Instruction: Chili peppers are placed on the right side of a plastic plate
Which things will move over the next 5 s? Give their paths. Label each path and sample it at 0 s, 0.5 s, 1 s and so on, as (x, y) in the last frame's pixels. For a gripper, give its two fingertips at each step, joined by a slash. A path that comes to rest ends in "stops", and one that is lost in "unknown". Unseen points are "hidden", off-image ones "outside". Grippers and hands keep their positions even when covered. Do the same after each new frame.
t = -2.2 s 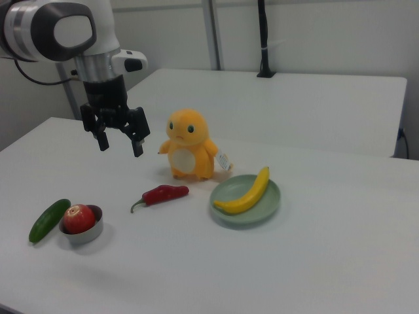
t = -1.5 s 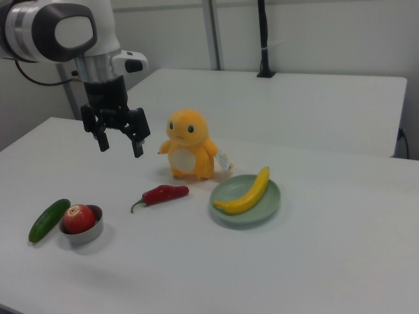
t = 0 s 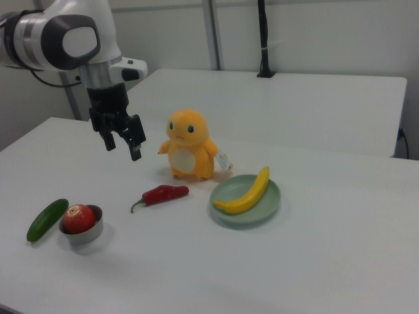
red chili pepper: (162, 194) (162, 194) (162, 194) (162, 194) (162, 194) (162, 194) (160, 191) (158, 187) (157, 183) (165, 164) (196, 166)
gripper: (137, 159)/(114, 150) (137, 151)/(121, 139) (137, 154)/(127, 139) (149, 173)/(142, 155) (156, 188)/(149, 170) (160, 198)/(154, 180) (163, 201)/(159, 190) (162, 200)/(158, 192) (157, 189)/(153, 183) (166, 167)/(158, 162) (191, 158)/(180, 155)

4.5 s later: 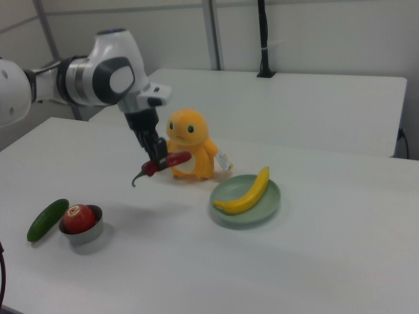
red chili pepper: (163, 164) (194, 165) (224, 167) (251, 178) (276, 194) (298, 207) (305, 212) stops
gripper: (165, 169)/(158, 164) (189, 158)/(178, 154) (228, 169)/(213, 169) (264, 174)/(249, 175) (291, 187)/(276, 187) (306, 209)/(291, 209) (316, 209)/(285, 209) (317, 199)/(285, 200) (278, 172)/(248, 170) (202, 147)/(175, 144) (141, 145)/(115, 141)

